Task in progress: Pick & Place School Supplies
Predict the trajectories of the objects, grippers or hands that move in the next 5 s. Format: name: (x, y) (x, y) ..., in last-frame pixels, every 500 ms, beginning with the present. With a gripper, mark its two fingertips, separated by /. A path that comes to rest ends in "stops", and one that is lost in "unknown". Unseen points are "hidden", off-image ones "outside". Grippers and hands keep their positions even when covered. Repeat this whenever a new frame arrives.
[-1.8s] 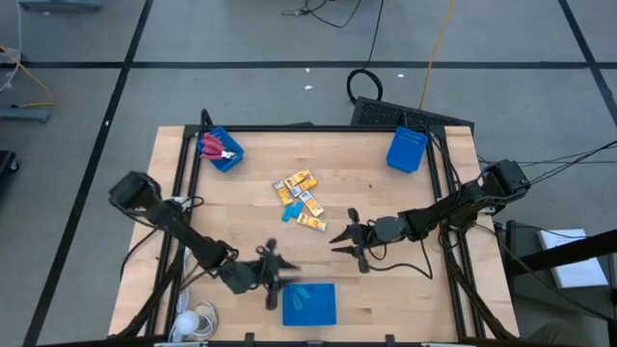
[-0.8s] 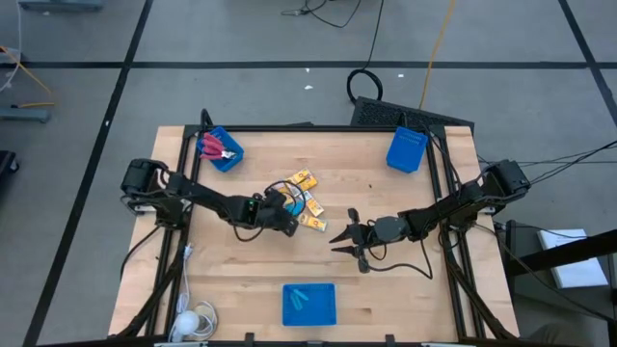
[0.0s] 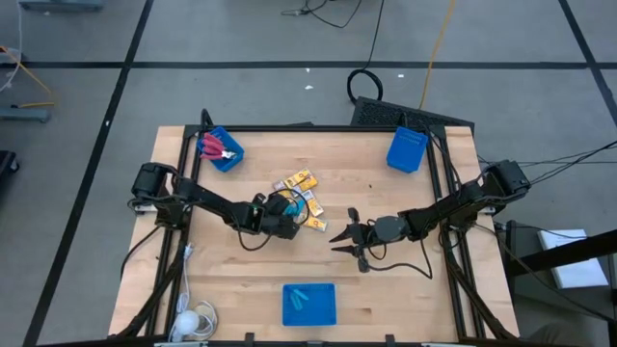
teal eraser: (288, 212) (287, 212) (281, 227) (291, 254) (300, 282) (308, 296) (313, 302) (313, 304) (313, 311) stops
robot's left gripper: (276, 212)/(285, 219) (276, 216)/(281, 221) (279, 223)/(282, 227) (294, 243)/(296, 248) (299, 274)/(299, 281) (307, 308)/(305, 315) (313, 295)/(311, 302) (312, 296)/(311, 303) (313, 291)/(311, 305) (305, 242)/(308, 254) (296, 206)/(301, 213)

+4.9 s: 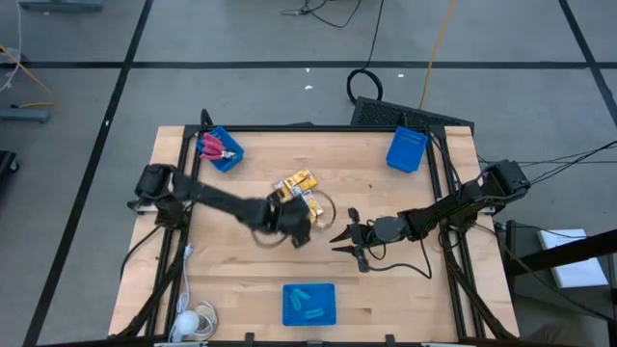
teal eraser: hidden hidden (300, 206) hidden hidden (299, 213) (294, 233) (290, 275) (288, 299) (298, 302) (308, 304)
robot's left gripper: (297, 210)/(302, 218) (296, 201)/(302, 207) (291, 202)/(300, 210) (292, 205)/(301, 213) (292, 207)/(298, 212) (294, 212)/(296, 215) (293, 229)/(295, 234) (292, 271)/(291, 277) (288, 296)/(286, 303) (301, 306)/(300, 313) (310, 305)/(309, 311)

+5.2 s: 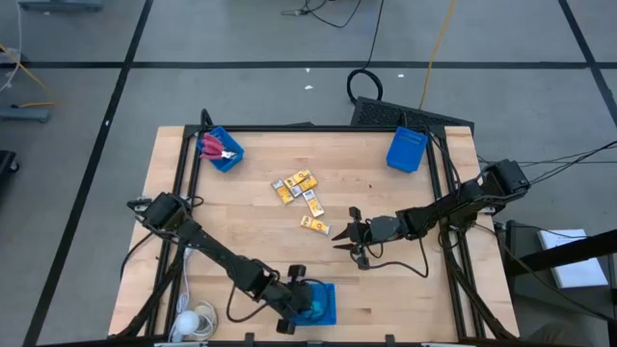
small yellow box: (316, 226) (316, 226) (316, 226) (316, 226) (316, 226) (314, 225) (314, 224) (317, 224) (330, 214) (351, 195) (376, 168)
robot's left gripper: (311, 301)/(310, 307) (311, 299)/(310, 309) (312, 294)/(310, 309) (296, 262)/(296, 276) (285, 254)/(285, 267) stops
robot's right gripper: (333, 246)/(332, 241) (333, 246)/(332, 241) (332, 243)/(332, 237) (332, 239)/(332, 233) (329, 232)/(329, 225) (323, 236)/(325, 221) (322, 231)/(325, 219) (323, 230)/(324, 220) (335, 225)/(337, 217) (356, 202)/(361, 194) (378, 178)/(384, 173)

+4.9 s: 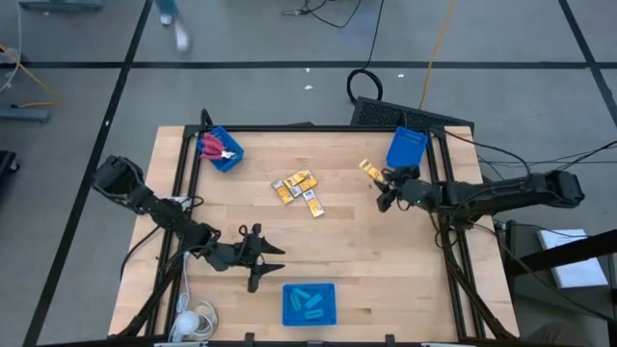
small yellow box: (372, 172) (392, 154) (410, 151) (412, 150) (411, 151) (407, 155) stops
robot's right gripper: (375, 181)/(380, 175) (391, 163)/(398, 160) (408, 160)/(415, 159) (410, 158)/(418, 157) (410, 157)/(418, 156) (407, 156)/(418, 154) (380, 162)/(387, 158) (359, 206)/(359, 196) (333, 223)/(336, 209) (312, 211)/(318, 197) (312, 208)/(319, 195)

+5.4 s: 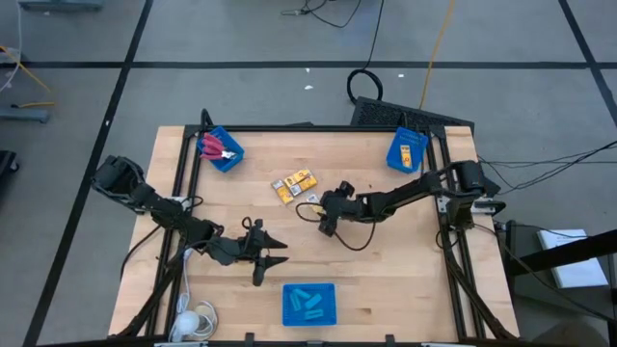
small yellow box with white label: (317, 206) (322, 207) (323, 207) (323, 207) (322, 208) (322, 209) (322, 210) (322, 211) (324, 211) (325, 211) (329, 213)
robot's right gripper: (319, 213)/(326, 200) (327, 216)/(333, 202) (333, 218)/(339, 204) (329, 216)/(334, 203) (329, 220)/(333, 206) (330, 222)/(333, 209) (330, 220)/(333, 207) (330, 217)/(333, 208) (329, 217)/(331, 208) (328, 217)/(331, 208) (334, 220)/(336, 211)

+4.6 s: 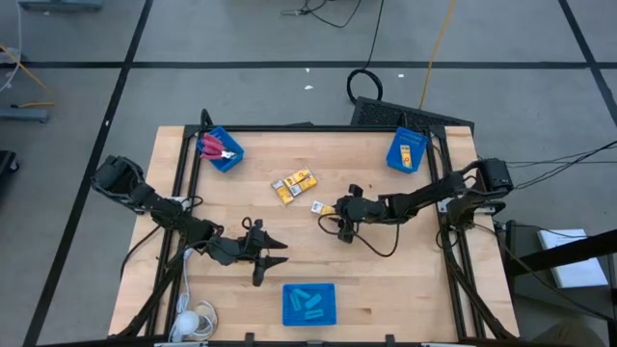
small yellow box with white label: (326, 211) (330, 213) (344, 213) (366, 190) (387, 167) (401, 151) (407, 146) (402, 152) stops
robot's left gripper: (288, 247)/(289, 259) (288, 247)/(289, 259) (288, 247)/(289, 259) (288, 247)/(289, 258) (288, 247)/(289, 258) (288, 247)/(289, 258) (288, 247)/(289, 258) (288, 247)/(289, 258) (289, 247)/(290, 258) (290, 221)/(294, 231) (276, 177)/(284, 182)
robot's right gripper: (329, 217)/(331, 208) (335, 221)/(337, 211) (348, 220)/(351, 211) (368, 198)/(374, 191) (385, 174)/(393, 170) (404, 157)/(413, 155) (403, 151)/(412, 150) (400, 154)/(413, 152) (370, 176)/(372, 167) (382, 244)/(375, 229) (372, 243)/(367, 228)

